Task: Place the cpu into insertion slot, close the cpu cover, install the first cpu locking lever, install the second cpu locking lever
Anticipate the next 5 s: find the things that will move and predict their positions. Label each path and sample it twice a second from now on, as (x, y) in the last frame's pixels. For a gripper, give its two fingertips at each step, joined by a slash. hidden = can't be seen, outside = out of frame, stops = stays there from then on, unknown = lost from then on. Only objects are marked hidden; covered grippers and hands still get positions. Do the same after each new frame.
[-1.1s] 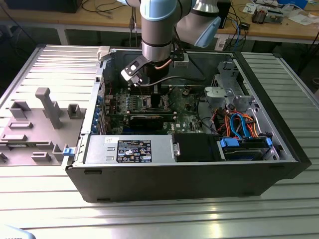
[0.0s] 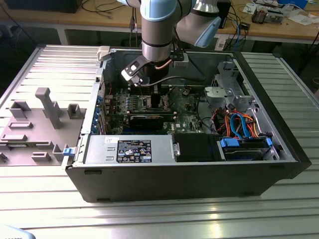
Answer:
gripper: (155, 108)/(154, 97) (155, 107)/(154, 96) (155, 104)/(154, 93) (155, 102)/(155, 92) (155, 100)/(154, 94) (155, 98)/(155, 97) (155, 98)/(155, 98) (155, 97)/(155, 97) (155, 96)/(155, 96) (156, 95)/(156, 95) (159, 96)/(159, 96)

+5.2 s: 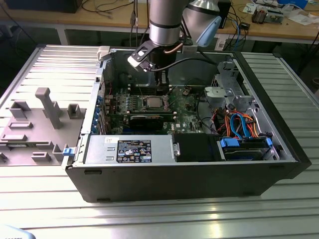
gripper: (159, 95)/(159, 95) (160, 94)/(160, 94) (161, 91)/(160, 91) (161, 88)/(161, 88) (161, 88)/(161, 88) (161, 88)/(161, 88) (162, 87)/(162, 87) (162, 86)/(162, 85) (164, 85)/(164, 85) (166, 85)/(166, 85) (169, 84)/(169, 84)

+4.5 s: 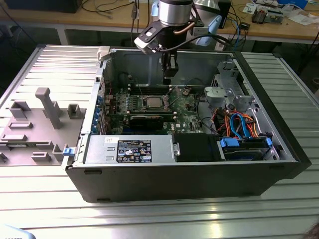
gripper: (166, 85)/(166, 85) (169, 84)/(169, 84) (173, 84)/(173, 84) (174, 82)/(174, 82) (176, 83)/(176, 83) (178, 83)/(178, 83) (182, 83)/(182, 83) (185, 86)/(185, 86) (185, 88)/(185, 88) (185, 90)/(185, 90) (182, 92)/(182, 91)

